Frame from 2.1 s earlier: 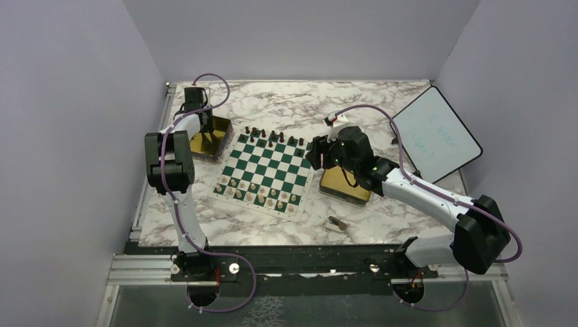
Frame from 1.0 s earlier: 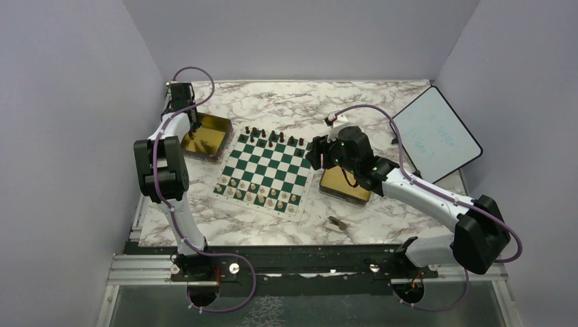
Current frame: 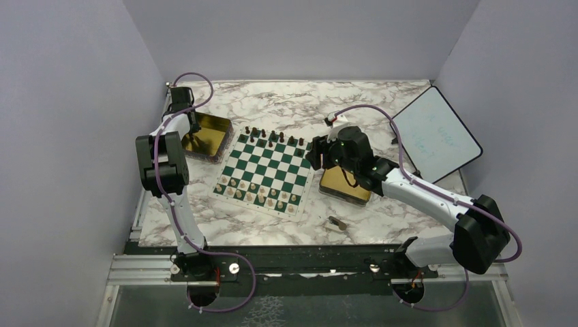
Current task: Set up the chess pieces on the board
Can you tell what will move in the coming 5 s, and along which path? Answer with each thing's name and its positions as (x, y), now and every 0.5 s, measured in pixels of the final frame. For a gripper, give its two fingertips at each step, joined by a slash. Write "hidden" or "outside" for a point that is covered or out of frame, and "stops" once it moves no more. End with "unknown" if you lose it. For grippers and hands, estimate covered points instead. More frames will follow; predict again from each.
dark chess pawn: (191, 136) (191, 136) (190, 130) hidden hidden hidden hidden hidden hidden hidden (280, 147)
robot's left gripper: (187, 131)/(191, 131) (188, 130)/(190, 130) (189, 123)/(191, 122) (208, 114)/(209, 114) (260, 121)/(262, 121) (276, 128)/(278, 129) (280, 137)/(281, 137) (279, 141)/(281, 141) (278, 143)/(280, 144) (276, 144)/(281, 145) (277, 131)/(285, 133)

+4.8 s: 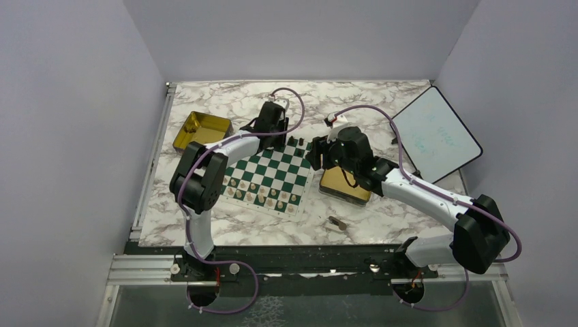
robot's left gripper: (276, 138)/(284, 139) (267, 122)/(277, 123) (220, 112)/(232, 108) (190, 121)/(198, 115) (187, 127)/(195, 125) (190, 128)/(196, 127) (194, 127)/(198, 126) (197, 127)/(200, 127) (199, 134)/(202, 134) (203, 125)/(206, 124) (233, 132)/(235, 132)

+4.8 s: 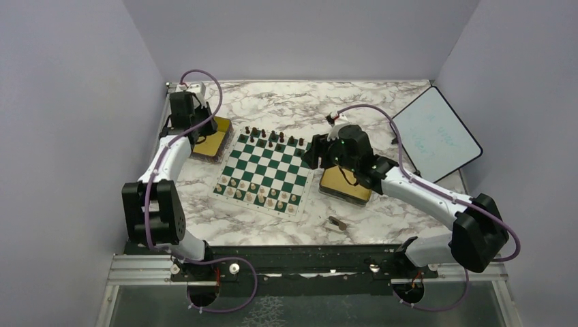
dark chess pawn: hidden hidden (281, 159) (284, 159) (287, 159) (287, 159) (287, 159) (287, 159) (287, 158) (292, 140) (294, 137)
robot's left gripper: (215, 125)/(217, 125) (252, 137)/(254, 137) (278, 151)/(280, 153) (284, 156)/(285, 158) (286, 158)/(287, 160) (287, 158)/(288, 160) (287, 159)/(288, 162) (287, 159)/(288, 162) (280, 152)/(291, 173) (263, 154)/(281, 170) (238, 157)/(261, 164)
robot's right gripper: (303, 156)/(316, 152) (307, 133)/(313, 133) (295, 143)/(297, 144) (291, 149)/(293, 151) (288, 151)/(290, 152) (286, 155)/(287, 156) (285, 155)/(286, 156) (286, 156)/(286, 157) (285, 156)/(286, 156) (290, 134)/(291, 134) (293, 128)/(295, 127)

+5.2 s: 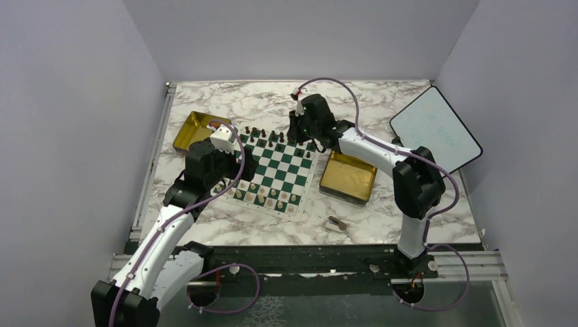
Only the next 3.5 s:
robot's right gripper: (290, 134)/(292, 133) (288, 141)/(290, 140) (287, 144)/(289, 143) (286, 146)/(289, 145) (286, 149)/(290, 147) (284, 151)/(293, 147) (286, 135)/(298, 130) (313, 150)/(338, 144)

